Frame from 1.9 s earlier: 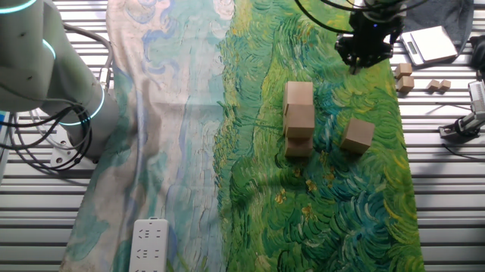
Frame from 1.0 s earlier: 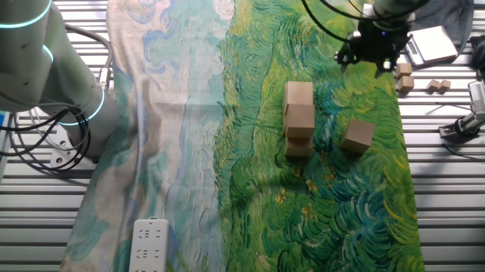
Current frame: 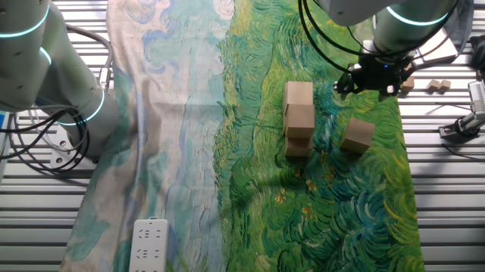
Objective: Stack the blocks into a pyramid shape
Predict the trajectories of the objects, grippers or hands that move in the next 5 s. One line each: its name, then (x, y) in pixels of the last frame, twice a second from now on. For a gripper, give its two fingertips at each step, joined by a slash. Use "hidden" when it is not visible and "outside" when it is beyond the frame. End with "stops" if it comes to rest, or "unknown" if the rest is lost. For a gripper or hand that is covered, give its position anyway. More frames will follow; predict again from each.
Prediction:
wooden cube block: (358, 136) (358, 136) (358, 136) (358, 136) (358, 136) (358, 136) (358, 136) (358, 136) (356, 136) (358, 136) (366, 131)
gripper: (344, 97)/(377, 100) (344, 98)/(377, 100) (343, 98)/(376, 102) (345, 95)/(377, 103) (344, 95)/(376, 104) (342, 103)/(374, 110) (343, 117)/(375, 123) (341, 127)/(374, 132) (343, 127)/(372, 133) (350, 128)/(373, 132) (356, 122)/(380, 126)

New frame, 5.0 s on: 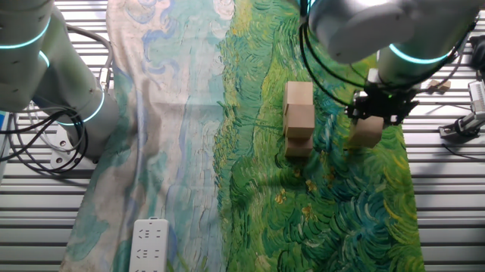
wooden cube block: (366, 131) (367, 118) (349, 105) (331, 93) (316, 88) (309, 91) (307, 93) stops
gripper: (356, 123)/(379, 127) (355, 108)/(380, 113) (339, 91)/(364, 96) (318, 83)/(345, 87) (305, 79)/(331, 82) (298, 82)/(324, 85) (297, 83)/(322, 86) (298, 84)/(323, 86) (297, 86)/(322, 87) stops

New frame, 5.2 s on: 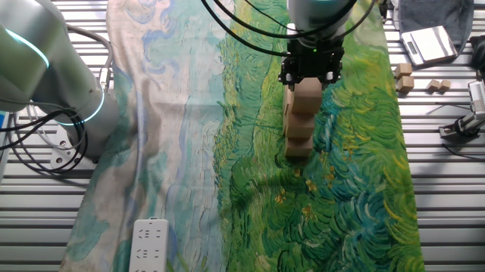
gripper: (295, 88)/(320, 88) (295, 88)/(320, 88) (293, 88)/(318, 88) (293, 88)/(318, 88) (293, 88)/(318, 89) (285, 87)/(325, 86) (292, 76)/(338, 79) (314, 64)/(359, 68) (345, 68)/(367, 70) (370, 83)/(373, 84) (379, 107)/(379, 107)

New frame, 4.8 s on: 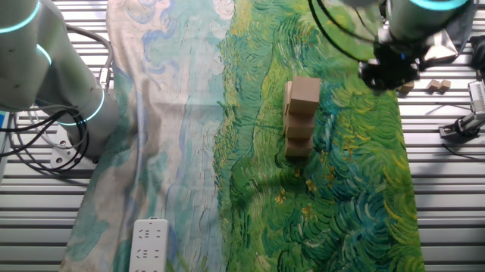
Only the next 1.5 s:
gripper: (375, 92)/(375, 92) (380, 116)/(380, 116) (378, 137)/(378, 137) (375, 149)/(375, 149)

